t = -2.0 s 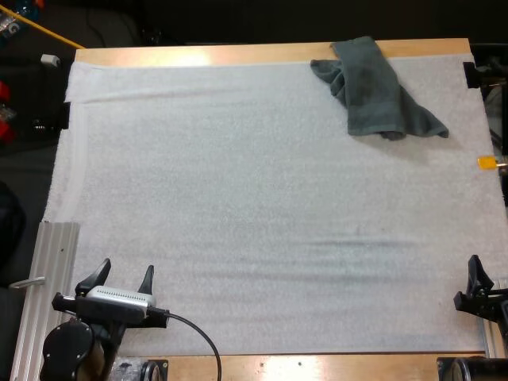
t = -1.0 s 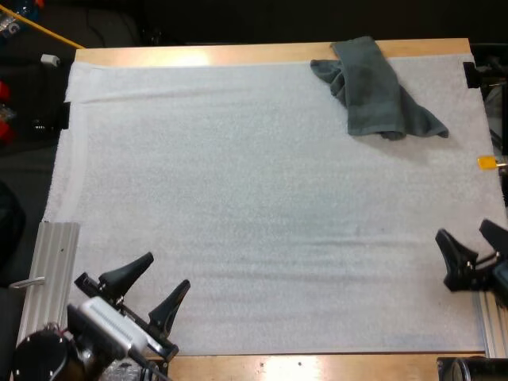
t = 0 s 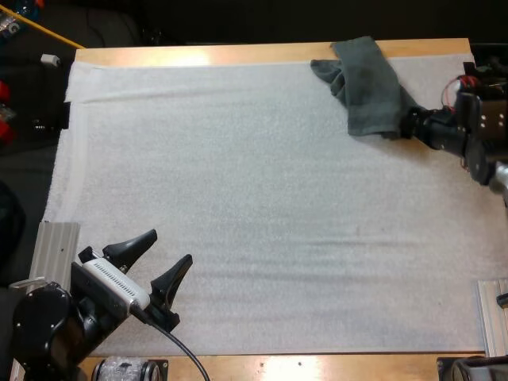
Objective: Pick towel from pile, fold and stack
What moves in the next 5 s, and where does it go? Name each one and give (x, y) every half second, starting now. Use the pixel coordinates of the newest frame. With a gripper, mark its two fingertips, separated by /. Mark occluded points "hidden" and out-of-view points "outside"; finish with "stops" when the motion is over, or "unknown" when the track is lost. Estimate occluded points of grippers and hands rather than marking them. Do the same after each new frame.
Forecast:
dark gray towel: (369, 88) (369, 88) (371, 87) (374, 100) (379, 135) (352, 172) (281, 188) (254, 187) (275, 205) (290, 217) (296, 219)
robot's left gripper: (156, 239)/(187, 259) (156, 239)/(187, 259) (157, 239)/(188, 259) (157, 239)/(188, 259) (157, 239)/(188, 259) (161, 241)/(190, 263) (164, 251)/(193, 271) (167, 261)/(195, 279) (167, 266)/(195, 283) stops
robot's right gripper: (400, 117)/(437, 113) (390, 119)/(423, 120) (391, 125)/(401, 126) (403, 90)/(404, 90) (405, 95)/(407, 94) (354, 159)/(355, 158) (259, 151)/(260, 151) (298, 223)/(299, 222) (362, 217)/(363, 216) (360, 228)/(393, 204) (358, 243)/(389, 225)

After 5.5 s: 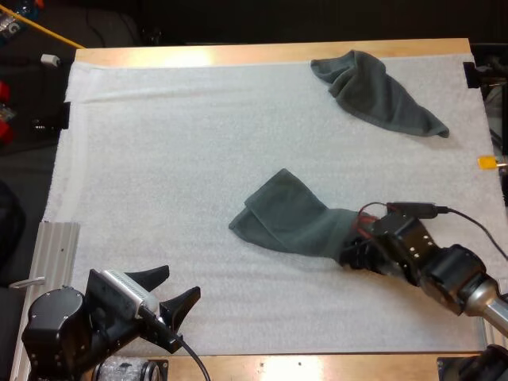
dark gray towel: (302, 221) (302, 221) (300, 219) (294, 221) (287, 229) (280, 237) (275, 241) stops
robot's left gripper: (169, 274)/(196, 290) (169, 282)/(197, 296) (169, 282)/(197, 296) (169, 282)/(197, 296) (169, 282)/(197, 296) (169, 282)/(197, 296) (169, 282)/(197, 296) (170, 286)/(197, 300) stops
robot's right gripper: (346, 246)/(375, 236) (342, 242)/(371, 238) (342, 227)/(352, 226) (357, 190)/(357, 190) (355, 153)/(355, 152) (248, 245)/(266, 227) (269, 237)/(303, 209) (331, 206)/(370, 185) (348, 214)/(384, 199) (333, 265)/(361, 248) (310, 278)/(331, 265)

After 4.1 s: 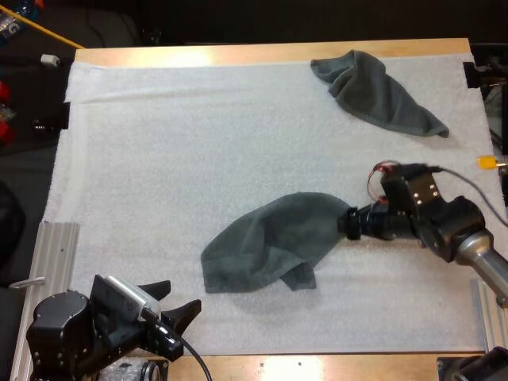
robot's left gripper: (170, 289)/(197, 302) (170, 289)/(197, 302) (170, 289)/(197, 302) (170, 289)/(197, 302) (170, 289)/(197, 303) (158, 286)/(189, 301) (170, 290)/(196, 315) (196, 272)/(221, 293) (209, 271)/(234, 285) (214, 277)/(233, 285) (224, 284)/(236, 289)
robot's right gripper: (343, 226)/(377, 211) (328, 274)/(353, 257) (310, 279)/(331, 268) (300, 281)/(319, 275) (308, 276)/(310, 275) (308, 276)/(309, 276) (342, 282)/(343, 281) stops

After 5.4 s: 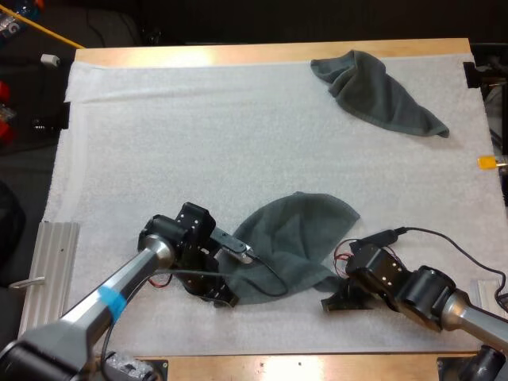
dark gray towel: (281, 249) (284, 238) (280, 265) (270, 273) (267, 262) (267, 251) (267, 246) (268, 243) stops
robot's left gripper: (227, 290)/(227, 290) (215, 267)/(216, 267) (200, 264)/(200, 265) (206, 261)/(207, 262) (227, 211)/(227, 211) (222, 196)/(223, 196) (217, 183)/(230, 180) (201, 173)/(222, 171) (168, 193)/(195, 196) (156, 248)/(184, 253) (163, 291)/(189, 293)
robot's right gripper: (346, 281)/(347, 281) (369, 231)/(370, 230) (367, 247)/(368, 246) (344, 248)/(345, 247) (333, 209)/(334, 209) (340, 199)/(340, 198) (321, 184)/(347, 177) (326, 198)/(359, 186) (322, 237)/(357, 218) (358, 270)/(395, 254) (339, 299)/(371, 289)

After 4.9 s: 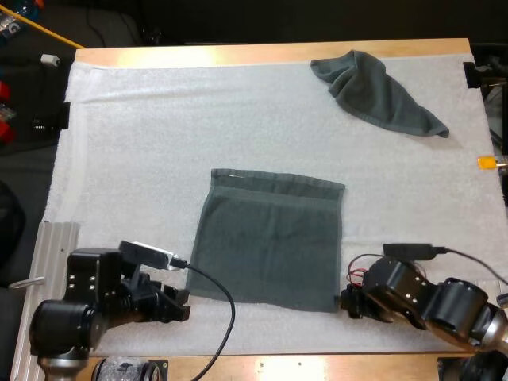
dark gray towel: (268, 240) (268, 240) (268, 240) (268, 240) (268, 240) (268, 240) (268, 240) (268, 240) (270, 243) (270, 262) (270, 259)
robot's left gripper: (162, 286)/(188, 288) (164, 297)/(190, 299) (164, 297)/(190, 299) (164, 297)/(190, 299) (169, 293)/(194, 294) (177, 276)/(201, 276) (187, 279)/(210, 276) (199, 280)/(213, 277) (205, 282)/(206, 282) (202, 313)/(202, 314) (222, 297)/(223, 297)
robot's right gripper: (343, 297)/(376, 286) (323, 303)/(351, 296) (320, 301)/(340, 299) (327, 299)/(333, 299) (329, 300)/(330, 300) (328, 302)/(329, 302) (328, 302)/(329, 302) (327, 303)/(328, 303) (324, 297)/(325, 297) (338, 309)/(339, 309) (324, 285)/(325, 285)

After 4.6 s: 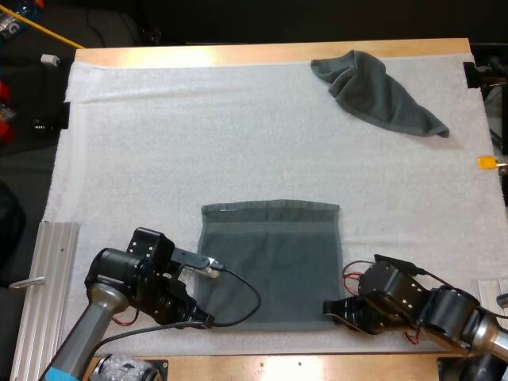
dark gray towel: (270, 267) (270, 257) (270, 247) (271, 237) stops
robot's left gripper: (202, 313)/(202, 313) (225, 292)/(226, 292) (233, 239)/(233, 239) (221, 224)/(221, 223) (217, 211)/(218, 211) (210, 211)/(229, 201) (198, 198)/(219, 194) (180, 228)/(205, 227) (169, 265)/(196, 267) (169, 272)/(196, 274) (169, 275)/(196, 276)
robot's right gripper: (337, 310)/(339, 309) (325, 275)/(326, 275) (327, 246)/(328, 246) (333, 228)/(334, 228) (332, 219)/(333, 220) (315, 195)/(331, 204) (324, 213)/(347, 212) (340, 241)/(365, 234) (357, 243)/(385, 234) (350, 238)/(374, 234) (336, 240)/(357, 243)

